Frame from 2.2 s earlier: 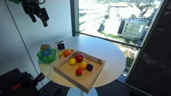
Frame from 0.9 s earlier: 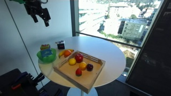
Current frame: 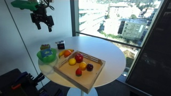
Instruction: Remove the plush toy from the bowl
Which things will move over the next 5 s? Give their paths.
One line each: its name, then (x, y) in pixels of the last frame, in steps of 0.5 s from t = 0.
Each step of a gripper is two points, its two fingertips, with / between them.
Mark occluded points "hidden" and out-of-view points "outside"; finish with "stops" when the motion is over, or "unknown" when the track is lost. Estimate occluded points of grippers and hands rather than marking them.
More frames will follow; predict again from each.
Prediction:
gripper: (50, 32)/(40, 30) (51, 33)/(41, 31) (50, 34)/(40, 33) (50, 39)/(39, 38) (50, 44)/(39, 44) (51, 46)/(41, 47) (52, 48)/(41, 49) (51, 49)/(40, 50) (52, 49)/(40, 50) (52, 50)/(41, 51) (52, 51)/(41, 52)

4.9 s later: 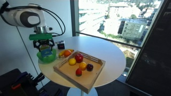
blue and checkered plush cube: (47, 55) (47, 55) (47, 54) (47, 52) (49, 48) (53, 44) (58, 40) (58, 40) (58, 41) (58, 43) (56, 46)
gripper: (52, 51)/(41, 52) (51, 52)/(43, 53) (49, 52)/(46, 52) (48, 49)/(46, 49) (49, 43)/(48, 43) (55, 37)/(53, 37) (59, 35)/(58, 35) (59, 36)/(58, 36) (58, 38)/(57, 37) (59, 40)/(58, 40) (60, 41)/(56, 39)

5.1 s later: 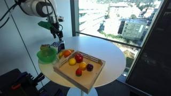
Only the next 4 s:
gripper: (60, 41)/(56, 39) (60, 39)/(54, 36) (58, 37)/(52, 34) (56, 35)/(50, 32) (53, 33)/(47, 31) (50, 30)/(43, 28) (49, 28)/(42, 26) stops

